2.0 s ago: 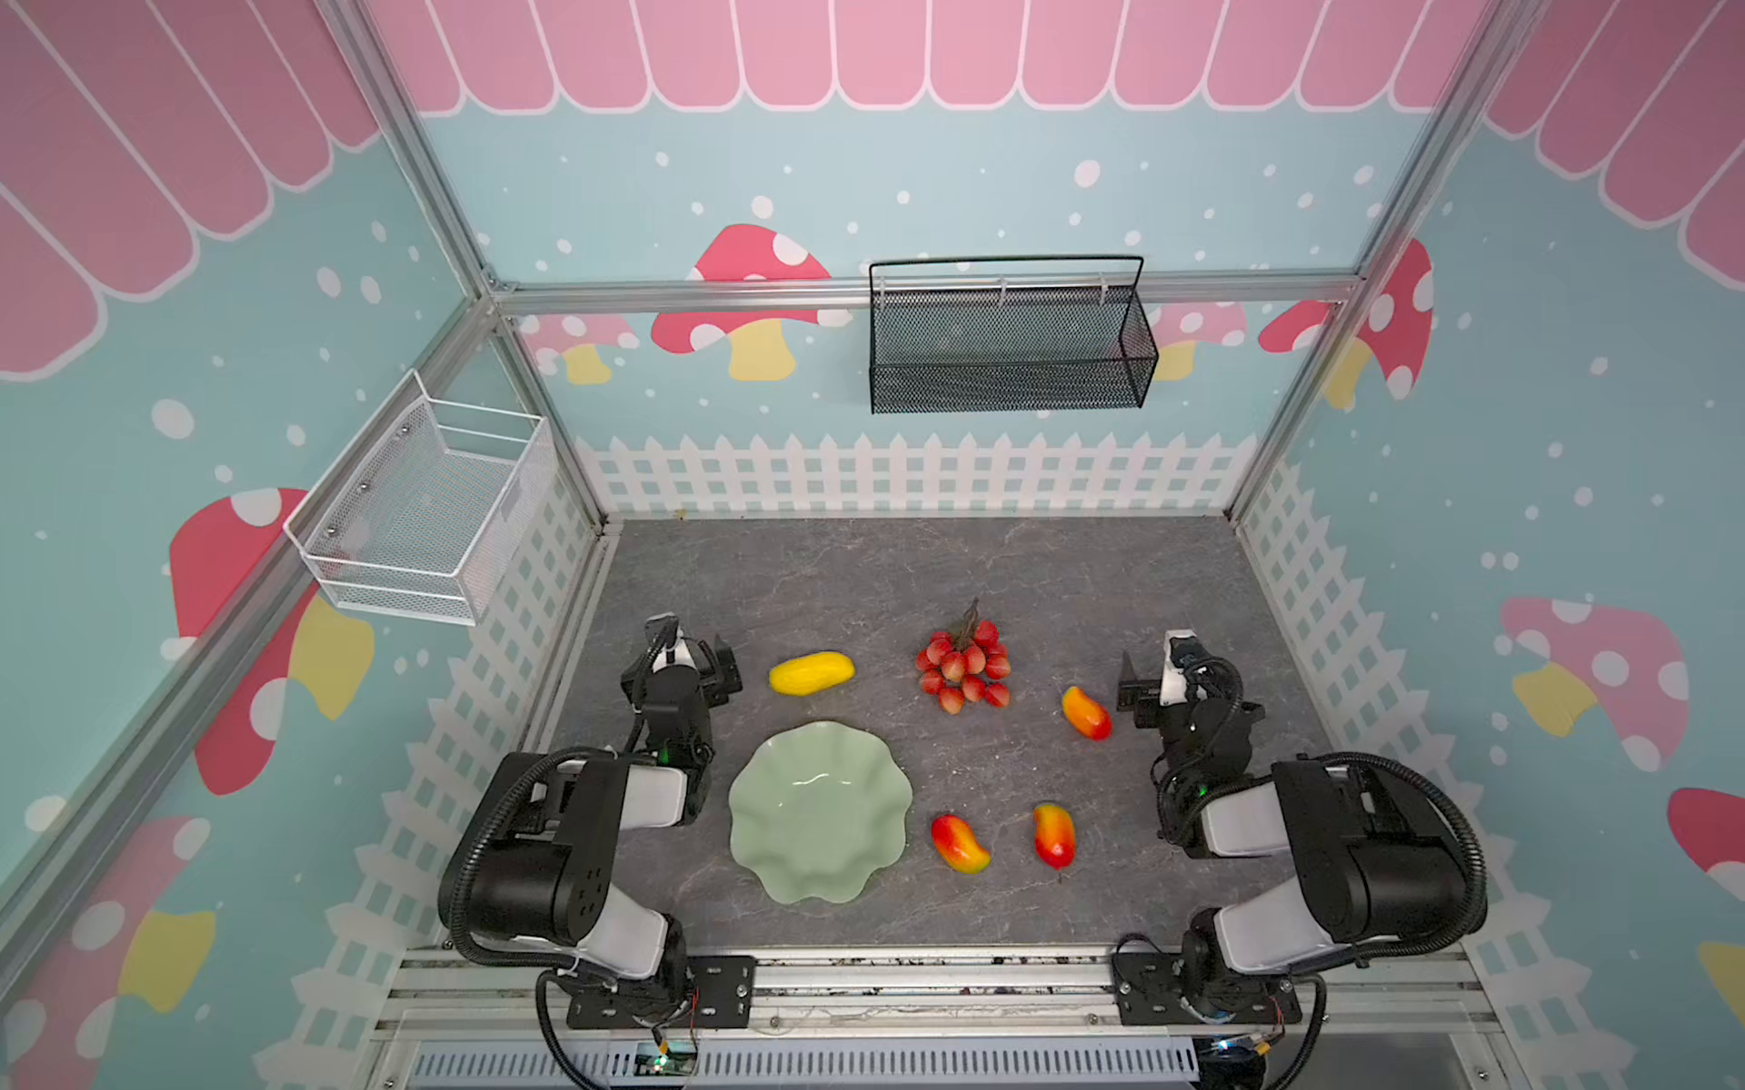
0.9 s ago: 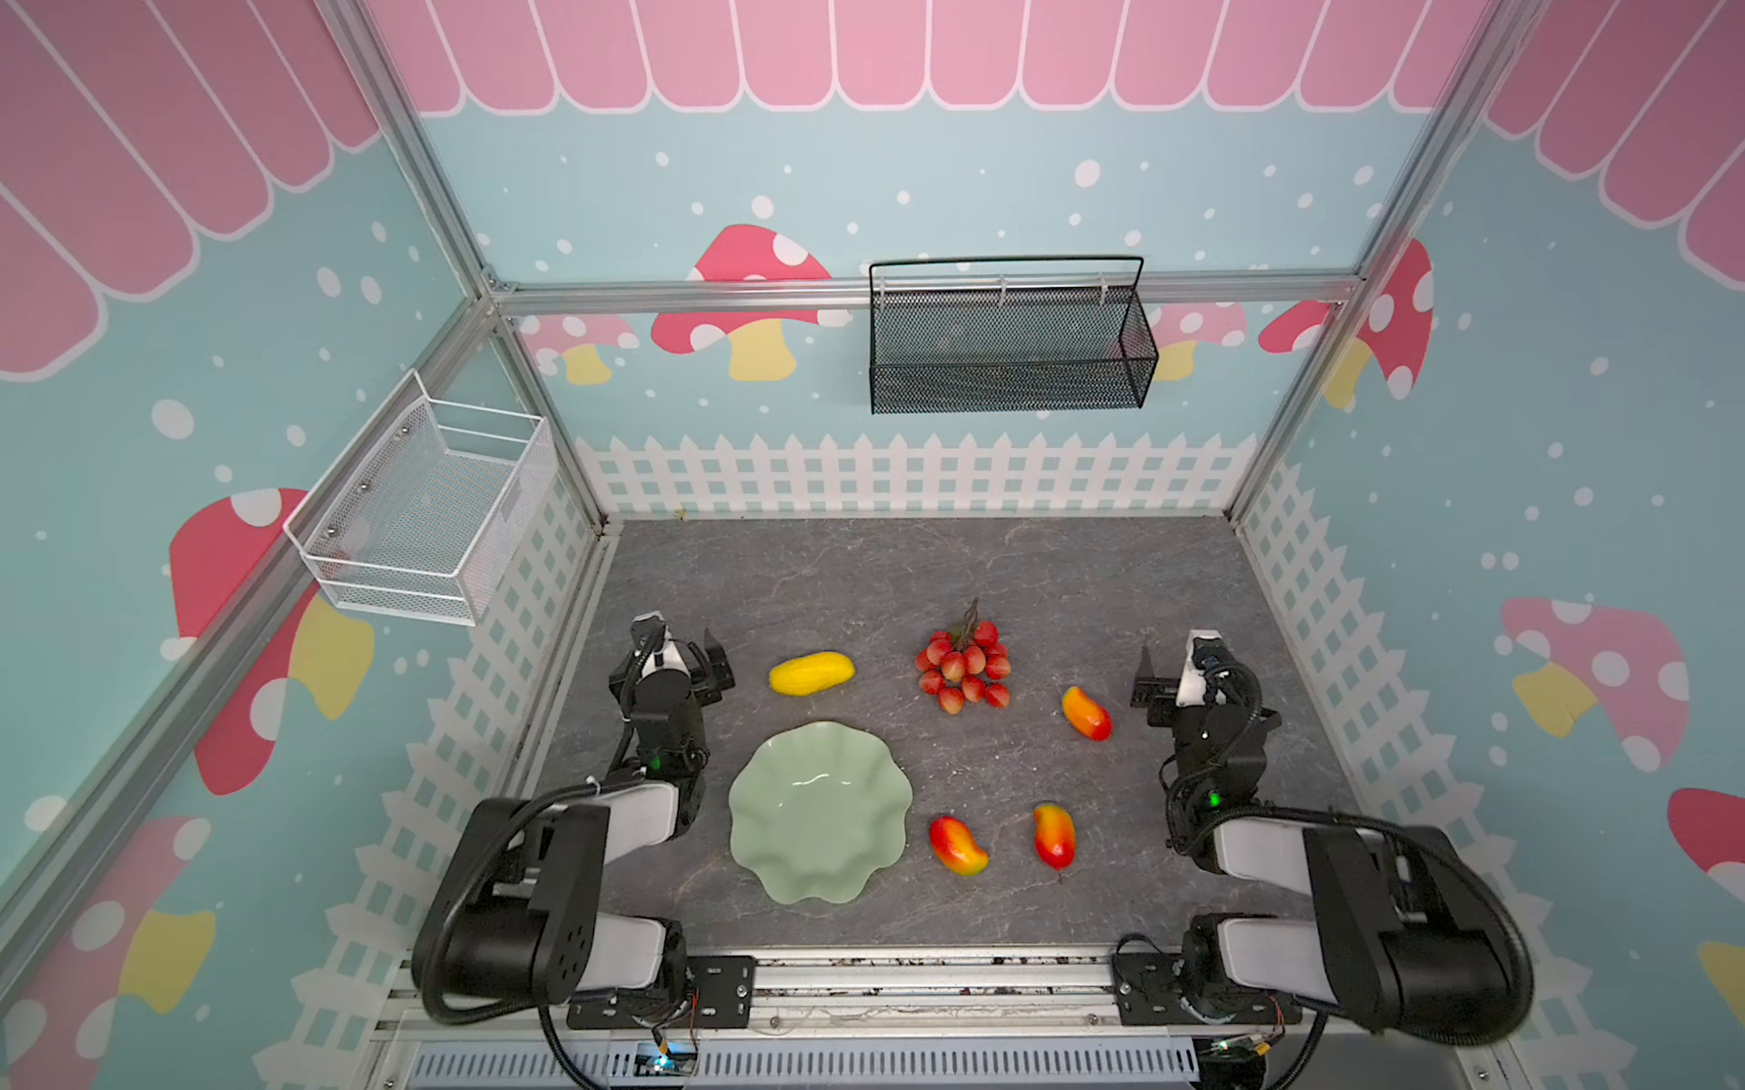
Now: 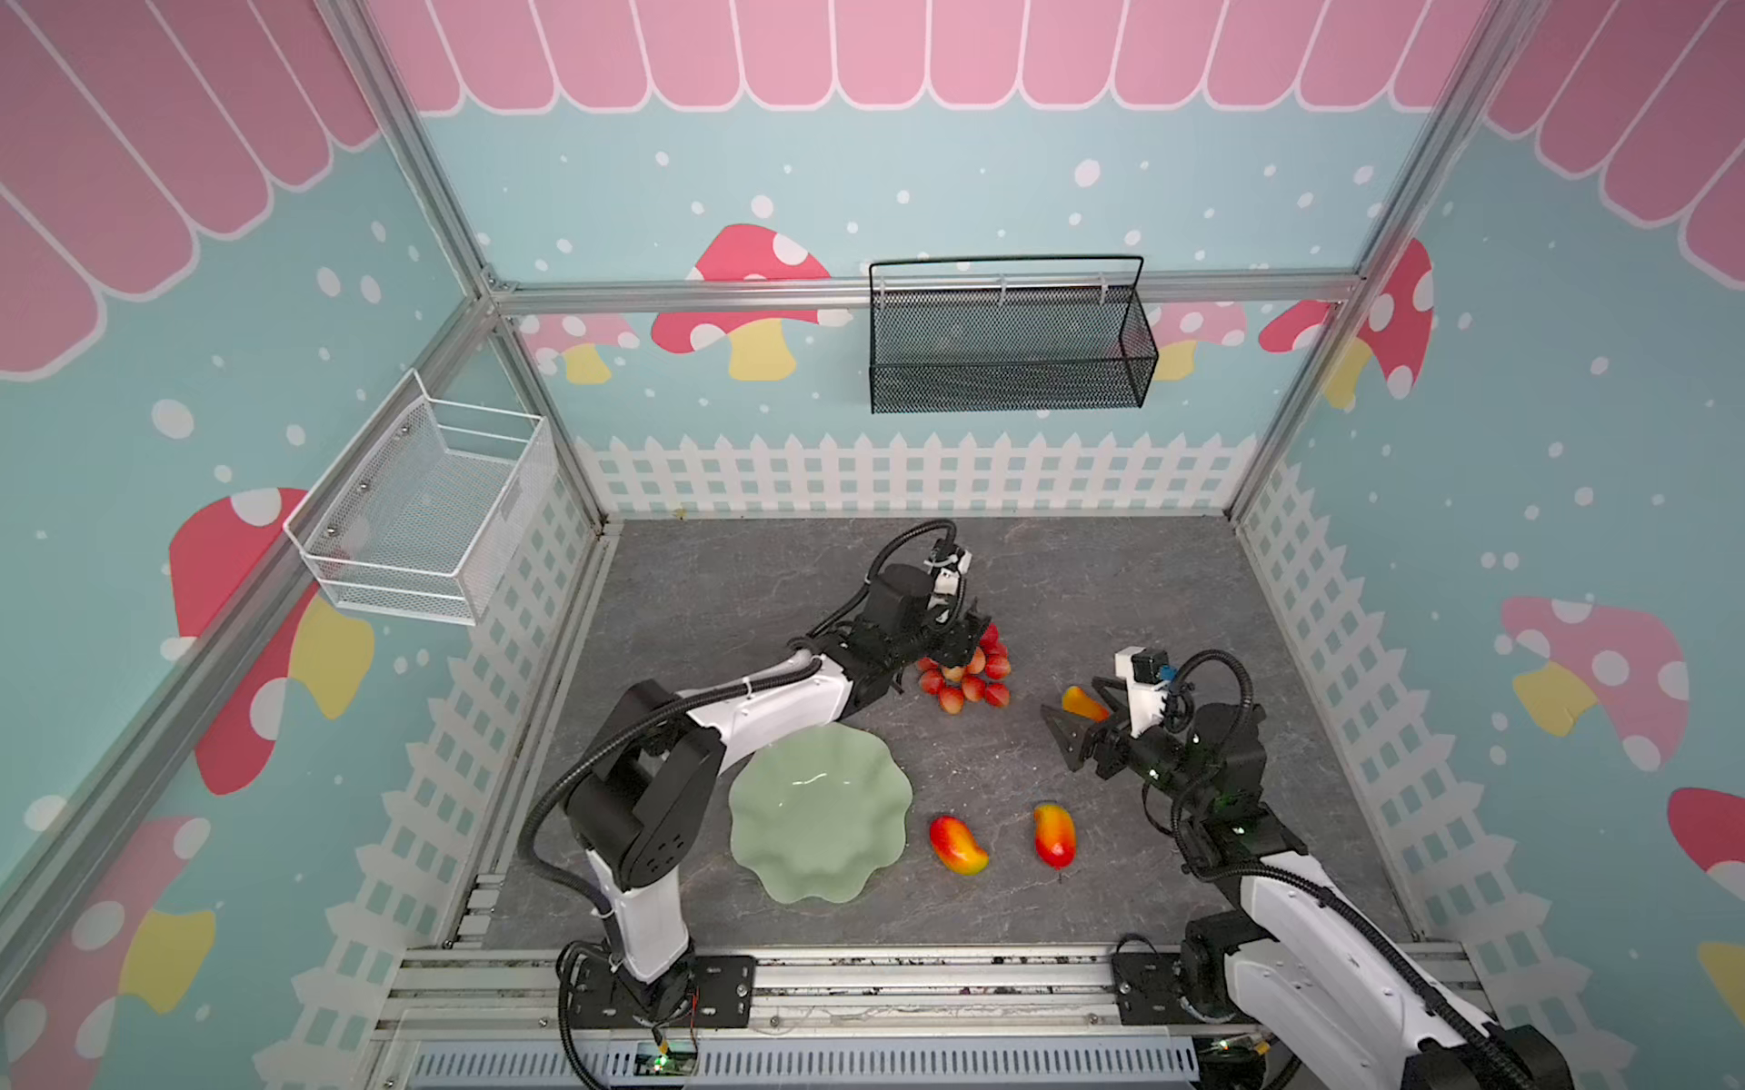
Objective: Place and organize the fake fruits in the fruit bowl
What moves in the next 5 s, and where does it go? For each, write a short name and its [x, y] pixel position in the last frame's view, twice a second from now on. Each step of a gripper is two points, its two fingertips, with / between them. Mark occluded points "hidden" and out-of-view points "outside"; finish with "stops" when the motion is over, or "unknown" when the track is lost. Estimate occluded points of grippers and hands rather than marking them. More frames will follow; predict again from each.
red lychee bunch: [963, 662] [963, 662] [963, 662] [963, 665] [882, 678] [825, 784] [815, 812] stops
robot's left gripper: [947, 599]/[988, 620] [964, 599]/[994, 614] [971, 605]/[988, 613] [973, 606]/[975, 608] [870, 619]/[872, 620] [806, 728]/[808, 728] [800, 756]/[807, 756] [776, 737]/[823, 738] [756, 652]/[830, 661] [772, 642]/[835, 657] [778, 651]/[833, 670]
robot's right gripper: [1047, 707]/[1093, 684] [1044, 710]/[1089, 687] [1041, 712]/[1086, 690] [1040, 710]/[1084, 688] [993, 718]/[1028, 680] [957, 737]/[986, 692] [957, 732]/[989, 688] stops

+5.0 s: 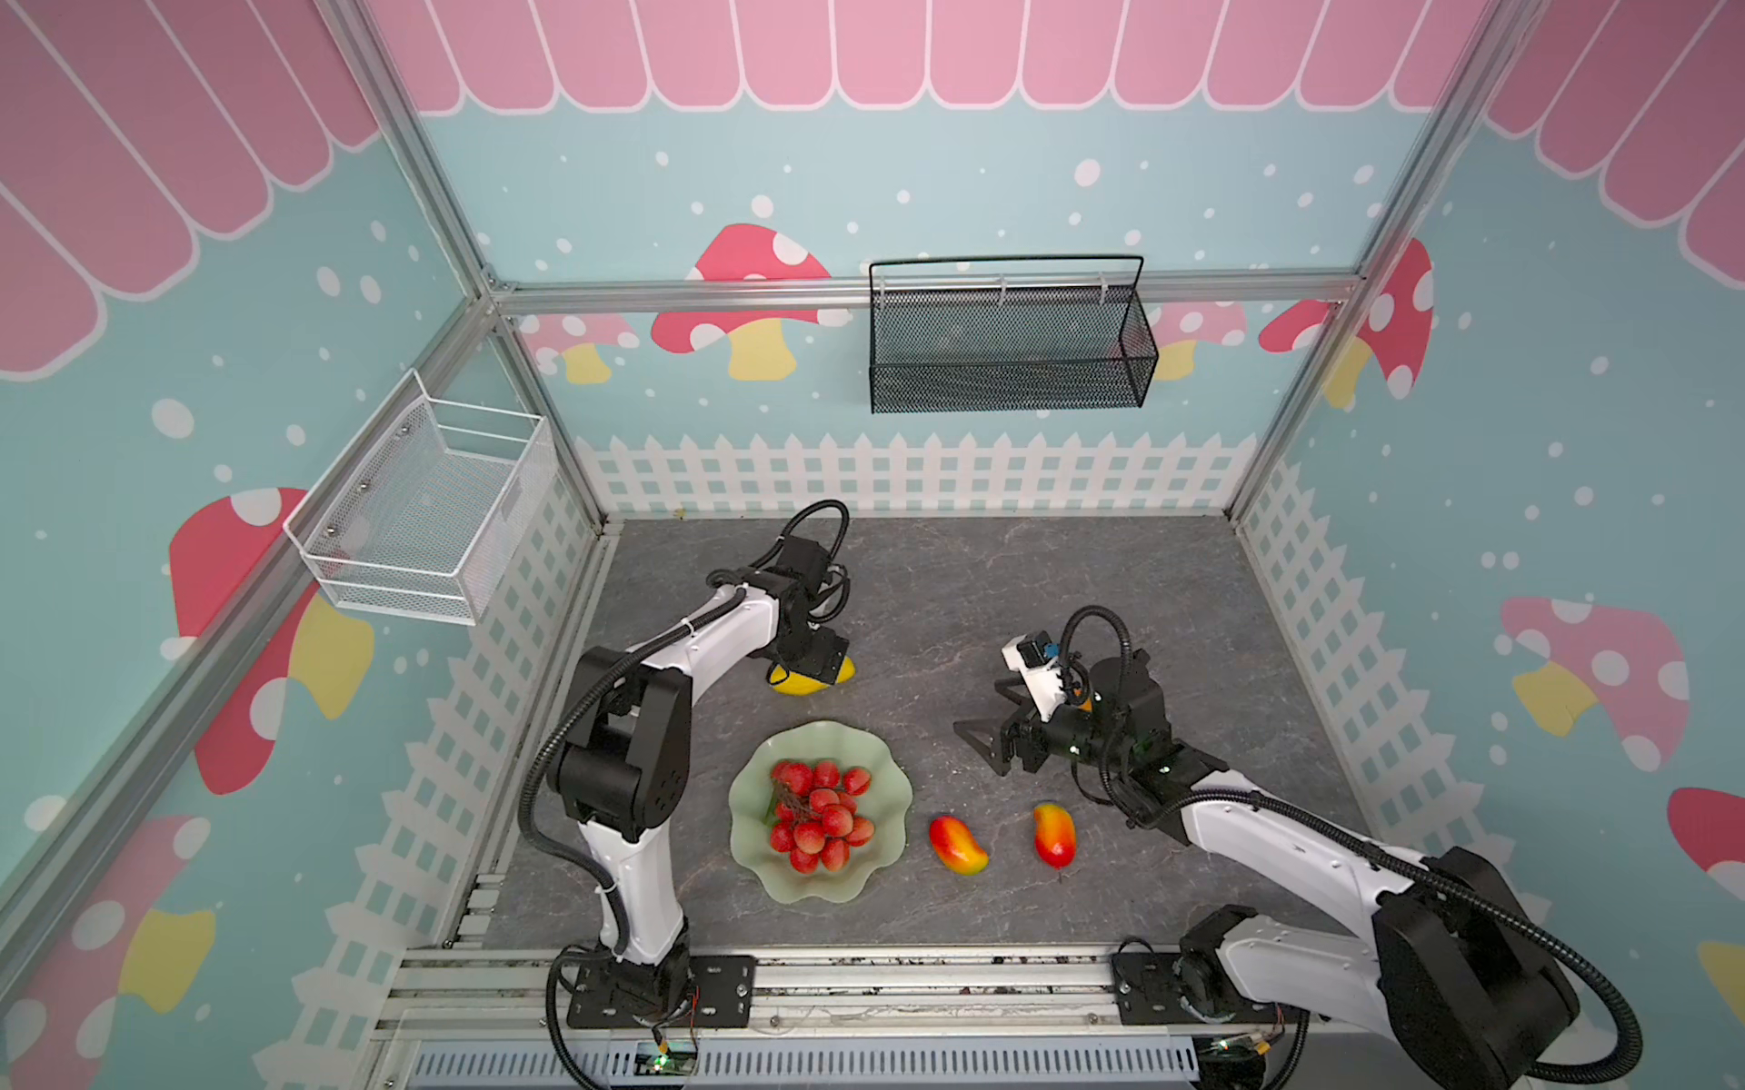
yellow mango: [810, 673] [808, 673] [834, 663] [842, 710] [840, 739] stops
red-orange mango: [957, 842] [957, 842] [957, 842] [957, 842] [957, 842] [957, 842] [957, 842] [957, 842] [957, 842] [958, 840] [949, 807]
robot's left gripper: [776, 650]/[832, 670] [794, 661]/[833, 674] [802, 635]/[830, 643] [833, 716]/[858, 737] [829, 725]/[852, 751] [821, 726]/[849, 765] [820, 711]/[853, 752] [852, 744]/[903, 802] [827, 755]/[883, 809] [825, 754]/[882, 806] [803, 735]/[866, 782]
robot's right gripper: [958, 723]/[996, 690] [961, 720]/[999, 688] [974, 709]/[1013, 681] [985, 725]/[1023, 695] [988, 731]/[1026, 701] [990, 731]/[1029, 703] [1003, 721]/[1046, 699] [984, 756]/[1026, 730] [947, 838]/[984, 805] [937, 848]/[970, 820] [942, 825]/[965, 808]

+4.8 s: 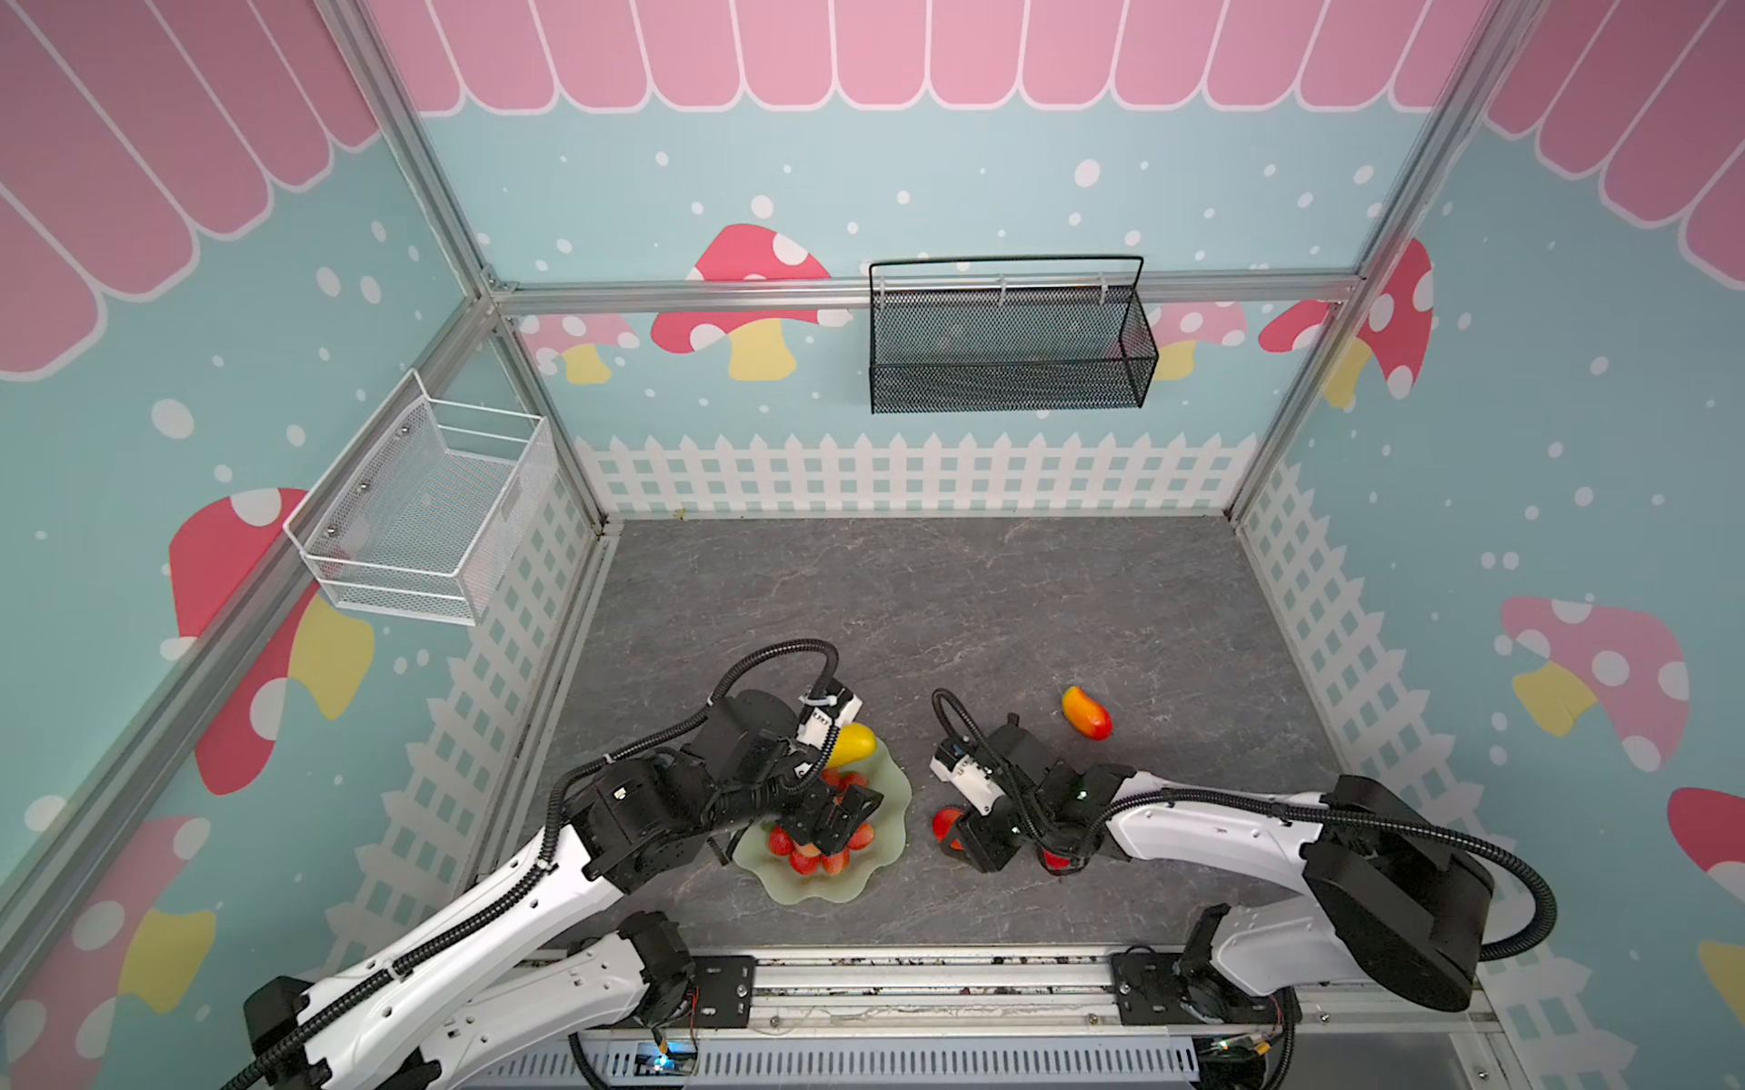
red-orange mango: [960, 837] [933, 763] [894, 782] [866, 785] stops
red-orange mango: [1052, 834] [1052, 834] [1052, 834] [1052, 834] [1052, 834] [1052, 834] [1052, 834] hidden [1022, 807] [932, 792] [872, 809]
robot's left gripper: [818, 748]/[877, 799] [769, 717]/[840, 751] [755, 717]/[827, 747] [757, 719]/[829, 749] [758, 722]/[829, 752] [772, 730]/[840, 763] [846, 750]/[901, 799] [858, 742]/[911, 792] [854, 739]/[908, 789] [790, 739]/[857, 768] [745, 771]/[816, 779]
robot's right gripper: [945, 841]/[968, 824] [912, 772]/[935, 754] [869, 791]/[890, 772] [850, 792]/[871, 774] [855, 796]/[882, 774] [875, 782]/[916, 753] [1007, 827]/[1065, 824] [1036, 835]/[1089, 839] [1033, 833]/[1066, 833] [914, 792]/[937, 773] [864, 836]/[876, 805]

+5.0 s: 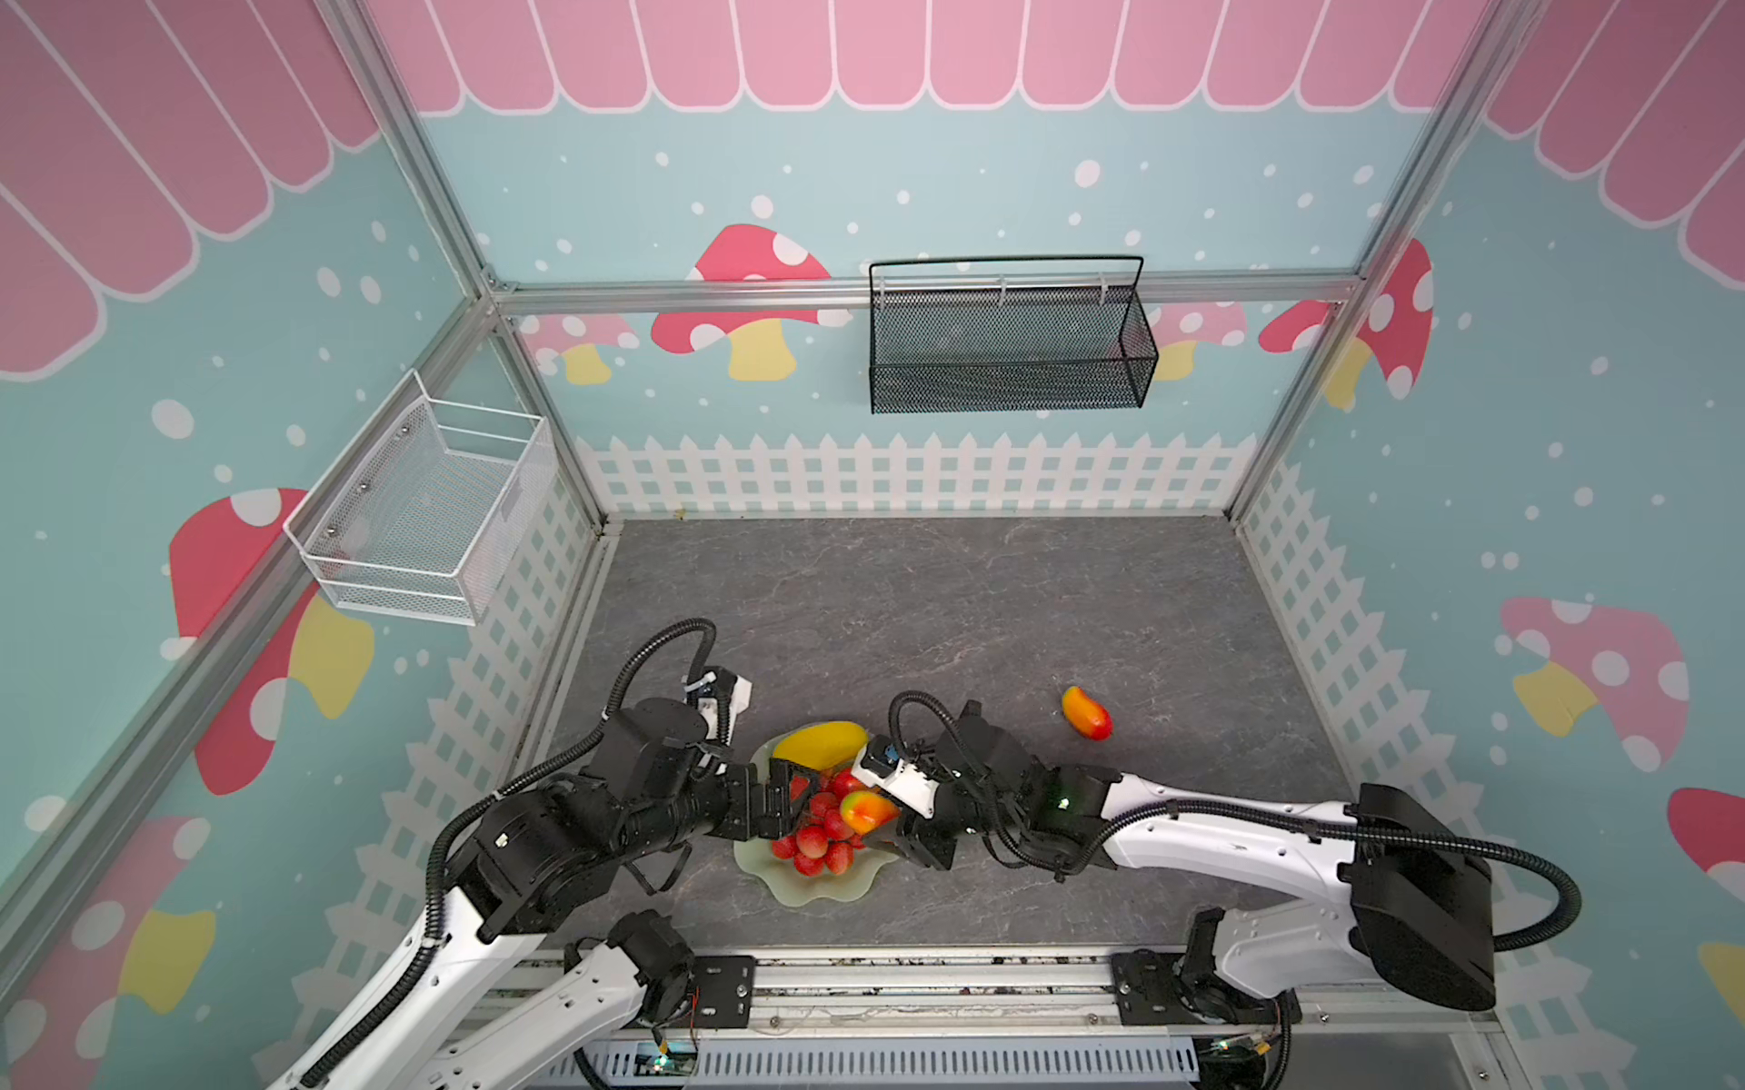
red-orange mango: [1085, 711] [1085, 711] [1085, 711] [1085, 711] [1085, 711] hidden hidden [1032, 708] [914, 732] [802, 823] [793, 846]
robot's left gripper: [745, 771]/[816, 779] [737, 777]/[809, 785] [736, 778]/[809, 786] [737, 778]/[809, 786] [748, 773]/[819, 784] [813, 743]/[877, 763] [829, 733]/[892, 757] [810, 733]/[875, 754] [716, 769]/[793, 771] [667, 792]/[749, 795] [658, 796]/[741, 799]
robot's right gripper: [864, 836]/[876, 805] [857, 842]/[865, 807] [858, 849]/[864, 814] [856, 861]/[865, 801] [866, 837]/[885, 760] [1049, 699]/[1115, 691] [1074, 716]/[1119, 711] [1057, 698]/[1088, 691] [899, 758]/[917, 728] [804, 848]/[817, 813] [798, 867]/[812, 832]

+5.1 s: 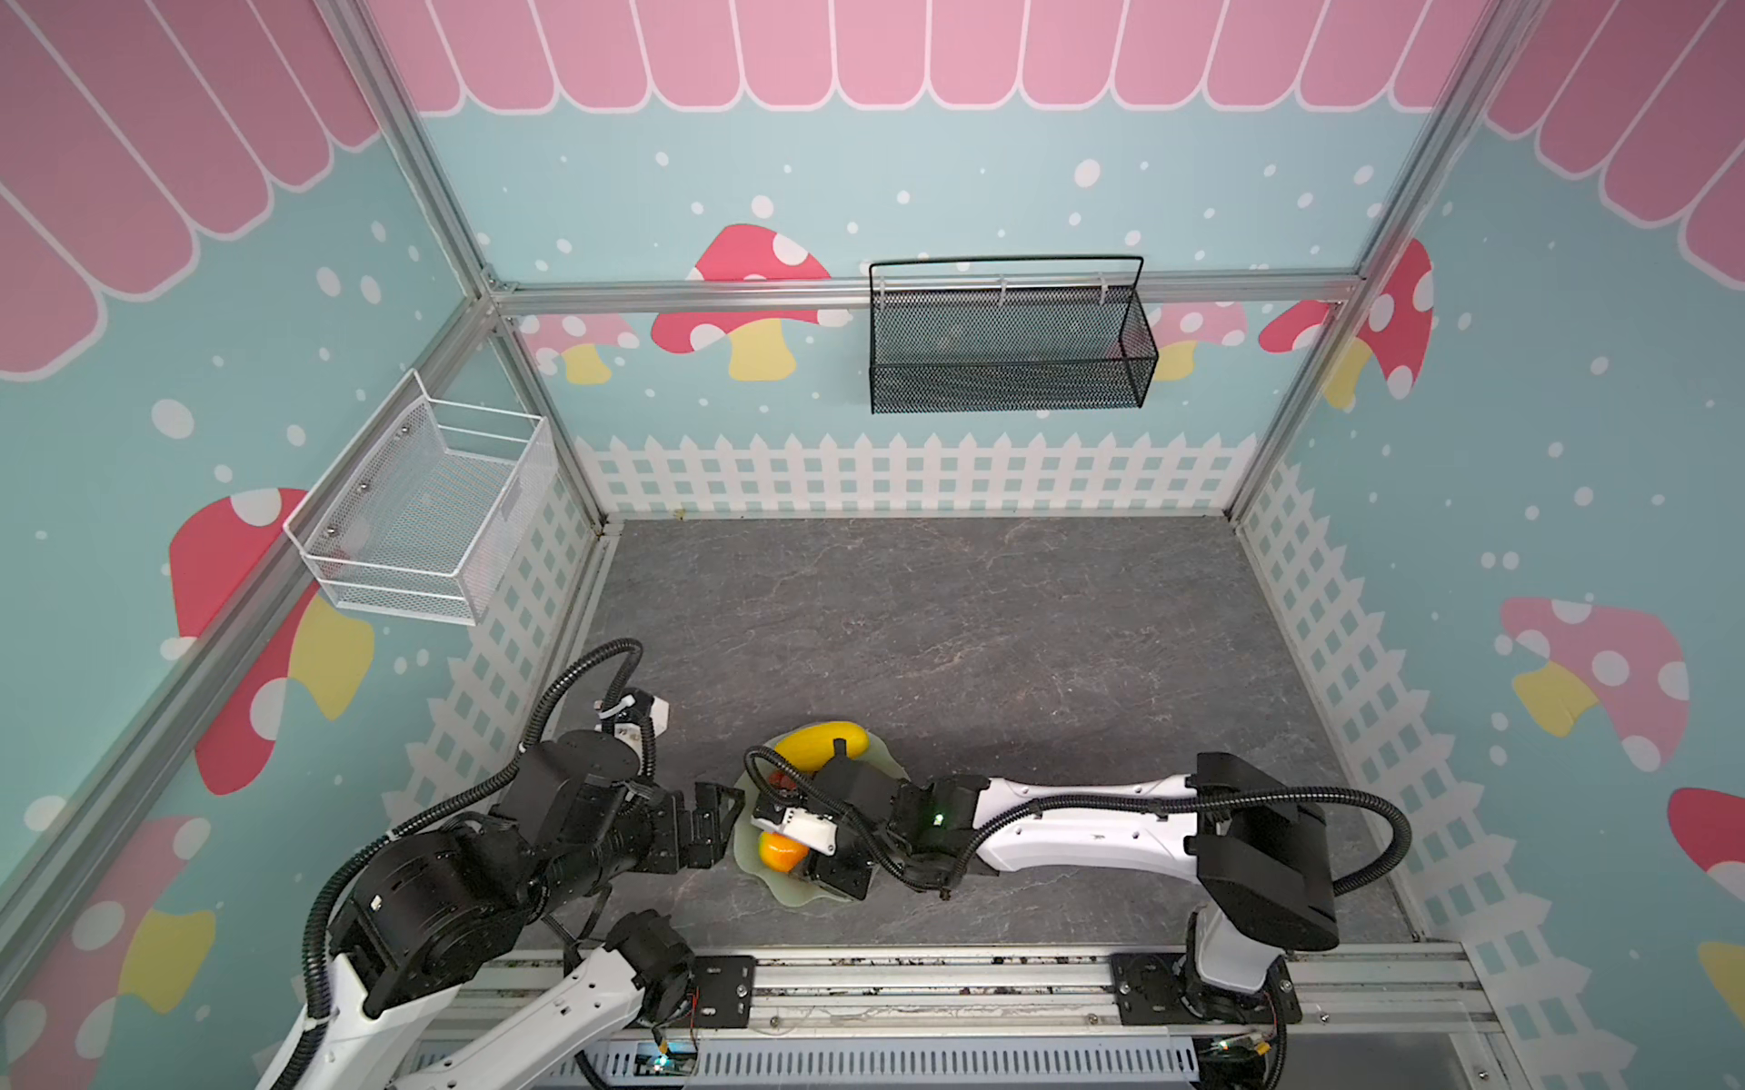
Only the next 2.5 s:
robot's left gripper: [657, 796]/[740, 798] [655, 795]/[738, 797] [651, 795]/[734, 797] [686, 759]/[768, 761] [613, 706]/[682, 671] [634, 675]/[700, 652]
robot's right gripper: [795, 869]/[809, 834] [796, 880]/[814, 835] [793, 881]/[815, 824] [869, 752]/[910, 705] [1121, 626]/[1188, 636] [1150, 653]/[1219, 662]

